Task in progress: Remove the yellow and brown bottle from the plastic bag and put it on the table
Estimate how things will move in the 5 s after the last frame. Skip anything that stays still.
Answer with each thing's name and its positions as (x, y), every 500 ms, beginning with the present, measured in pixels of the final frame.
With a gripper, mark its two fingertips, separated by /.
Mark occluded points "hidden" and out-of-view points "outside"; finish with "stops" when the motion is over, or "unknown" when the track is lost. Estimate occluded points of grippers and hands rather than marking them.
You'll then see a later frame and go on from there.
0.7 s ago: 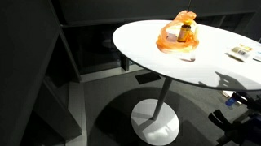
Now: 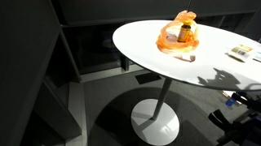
yellow and brown bottle: (184, 32) (184, 32) (184, 32) (184, 32) (184, 31) (184, 31) (185, 31) (185, 31) (185, 30) (190, 27) (202, 20)
black robot gripper: outside outside (192, 24)/(205, 23) (184, 29)/(196, 27) (181, 30)/(192, 28) (181, 29)/(192, 26) (182, 28)/(193, 25) (182, 27)/(193, 23) (183, 26)/(190, 23) (189, 22)/(194, 19) (201, 13)/(207, 11)

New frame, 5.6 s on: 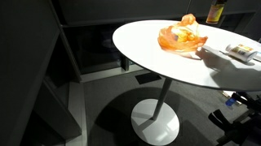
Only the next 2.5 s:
yellow and brown bottle: (217, 11) (228, 19) (228, 30) (229, 35) (228, 37) (228, 38)
black robot gripper: (216, 3)/(222, 1) (227, 13)/(235, 10) (227, 25)/(237, 21) (228, 29)/(241, 25) (228, 24)/(246, 19) (228, 21)/(249, 16)

